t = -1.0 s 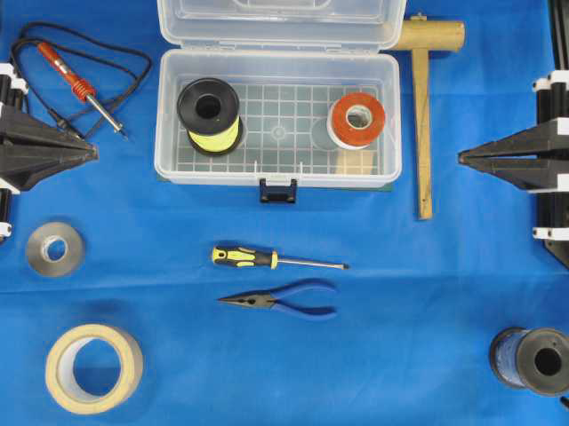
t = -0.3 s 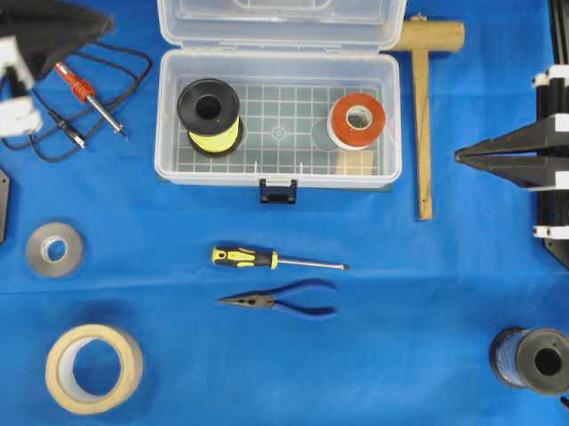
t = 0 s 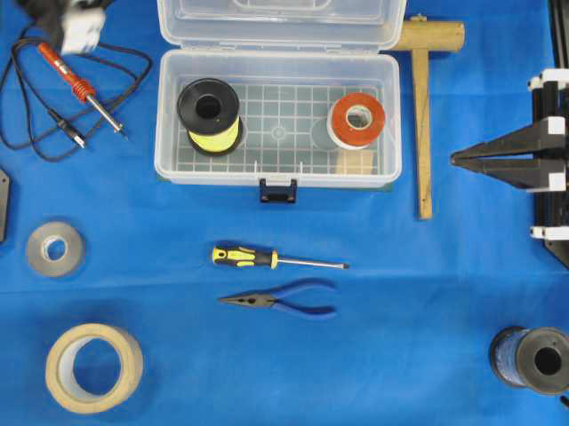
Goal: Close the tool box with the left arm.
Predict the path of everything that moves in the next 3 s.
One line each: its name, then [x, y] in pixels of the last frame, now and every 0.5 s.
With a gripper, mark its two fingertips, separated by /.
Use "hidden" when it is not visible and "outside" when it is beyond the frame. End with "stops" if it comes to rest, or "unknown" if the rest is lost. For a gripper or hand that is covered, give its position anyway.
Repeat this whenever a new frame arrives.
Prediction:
clear plastic toolbox lid: [282, 21] [282, 21] [282, 21] [282, 21] [281, 37] [281, 63] [280, 89]
robot's left gripper: outside outside outside outside outside/[242, 15] [219, 61]/[215, 133] [197, 143]/[176, 215]
robot's right gripper: [470, 171]/[469, 159] [459, 176]/[458, 165] [456, 177]/[456, 166] [454, 174]/[454, 163] stops

